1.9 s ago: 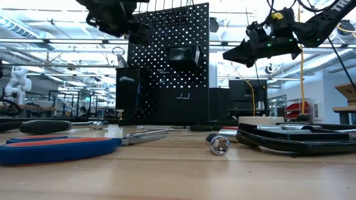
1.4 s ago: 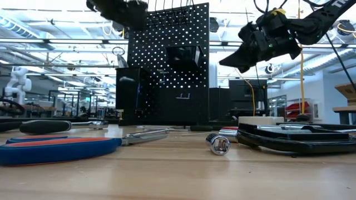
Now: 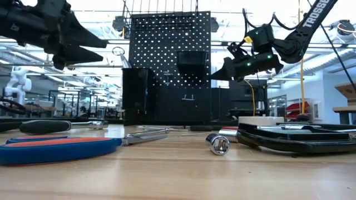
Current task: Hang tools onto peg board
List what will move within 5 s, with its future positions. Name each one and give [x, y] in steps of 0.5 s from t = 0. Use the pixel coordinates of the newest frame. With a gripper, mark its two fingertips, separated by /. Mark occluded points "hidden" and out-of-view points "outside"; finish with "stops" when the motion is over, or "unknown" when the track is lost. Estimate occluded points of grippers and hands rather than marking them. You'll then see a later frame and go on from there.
robot's left gripper: [103, 58]/[107, 46] [95, 57]/[104, 49] [115, 44]/[119, 33] [111, 47]/[111, 35] [88, 77]/[92, 64] [114, 90]/[116, 73] [110, 90]/[104, 65] [88, 104]/[70, 79] [109, 111]/[100, 95] [143, 99]/[153, 86] [150, 114]/[163, 110]
robot's right gripper: [210, 76]/[210, 76] [217, 67]/[217, 67] [223, 55]/[223, 55] [233, 28]/[233, 28] [233, 31]/[228, 40] [236, 44]/[228, 62] [244, 37]/[234, 58] [249, 32]/[238, 55] [249, 32]/[239, 55] [230, 58]/[229, 72] [233, 63]/[233, 78]

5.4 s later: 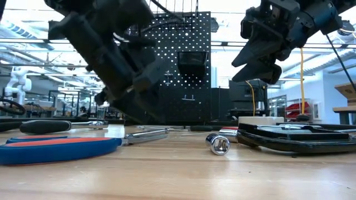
chrome socket wrench handle: [147, 133] [147, 133] [140, 133] [141, 84] [139, 28] [139, 10] [143, 11] [147, 16] [151, 24] [155, 30] [157, 30]
robot's left gripper: [147, 122]/[163, 120] [146, 134]/[160, 137] [153, 137]/[154, 137] [162, 78]/[162, 78] [159, 21]/[159, 20] outside outside outside [169, 7]/[169, 7] [171, 19]/[171, 19] [172, 11]/[172, 11]
robot's right gripper: [233, 67]/[234, 80] [234, 80]/[235, 93] [234, 82]/[236, 94] [237, 85]/[238, 96] [225, 58]/[223, 74] outside outside outside outside outside [184, 14]/[184, 14]

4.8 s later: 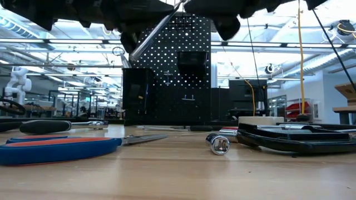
chrome socket wrench handle: [157, 29] [157, 30] [159, 32] [164, 37] [157, 25] [143, 29] [130, 40] [123, 41] [124, 40] [126, 45] [128, 52]
robot's left gripper: [172, 12]/[172, 12] [173, 14]/[173, 14] [173, 15]/[173, 14] [172, 16]/[172, 16] [167, 5]/[167, 5] [151, 14]/[151, 14] [135, 32]/[135, 32] [124, 33]/[124, 33] [126, 31]/[126, 31] [123, 38]/[123, 38] [129, 43]/[129, 43]
robot's right gripper: [186, 13]/[186, 13] [183, 10]/[183, 10] [182, 9]/[182, 9] [178, 11]/[178, 11] [208, 5]/[208, 5] outside stops

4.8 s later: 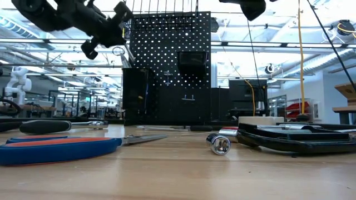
chrome socket wrench handle: [127, 51] [130, 54] [133, 57] [135, 60] hidden hidden hidden hidden hidden hidden hidden
silver combination wrench: [162, 129] [162, 129] [162, 129] [162, 129] [162, 129] [162, 129] [162, 129] [162, 129] [162, 129] [162, 129] [161, 112]
robot's left gripper: [126, 42]/[126, 42] [128, 43]/[128, 43] [130, 49]/[130, 49] [134, 49]/[136, 48] [134, 53]/[141, 49] [149, 52]/[155, 51] [149, 91]/[149, 87] [151, 95]/[151, 92] [157, 116]/[156, 116] [152, 134]/[150, 134] [146, 136]/[146, 136]
robot's right gripper: outside [220, 1]/[220, 1] [220, 1]/[220, 1] [220, 1]/[220, 1] [221, 4]/[221, 4] [227, 18]/[227, 18] [224, 15]/[224, 15] [222, 18]/[222, 18] stops

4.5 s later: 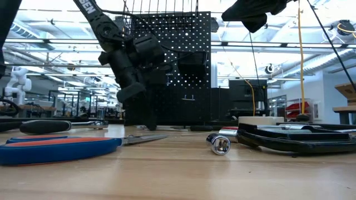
silver combination wrench: [162, 129] [161, 112] [160, 95] [162, 71] [165, 24] [143, 2] [137, 0] [150, 1] [164, 1] hidden hidden
robot's left gripper: [152, 134]/[150, 134] [146, 136]/[146, 136] [141, 114]/[141, 114] [149, 79]/[149, 78] [156, 26]/[155, 25] outside outside outside outside outside outside
robot's right gripper: [223, 19]/[223, 19] [224, 20]/[224, 20] [227, 26]/[227, 26] [227, 27]/[227, 27] [226, 22]/[226, 22] [222, 15]/[222, 15] [203, 16]/[203, 16] [197, 17]/[197, 18] outside outside outside

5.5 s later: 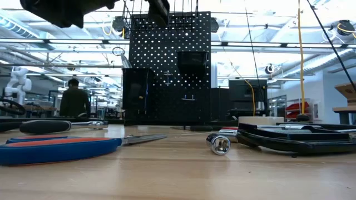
silver combination wrench: hidden hidden [184, 1] [182, 6] [178, 16] [177, 21] [157, 28] [136, 35] [122, 43] [123, 51] [130, 61]
robot's left gripper: outside outside outside [187, 11]/outside [187, 17]/[187, 6] [186, 15]/[186, 15] [184, 23]/[184, 23] [152, 31]/[152, 31] [125, 36]/[125, 36] [122, 42]/[122, 42] [130, 52]/[130, 52]
robot's right gripper: outside outside outside outside [176, 1]/[176, 1] [177, 6]/[177, 7] [193, 6]/[191, 15] [222, 1]/[218, 12] [216, 15]/[214, 24] [214, 19]/[212, 28] [212, 15]/[210, 25]

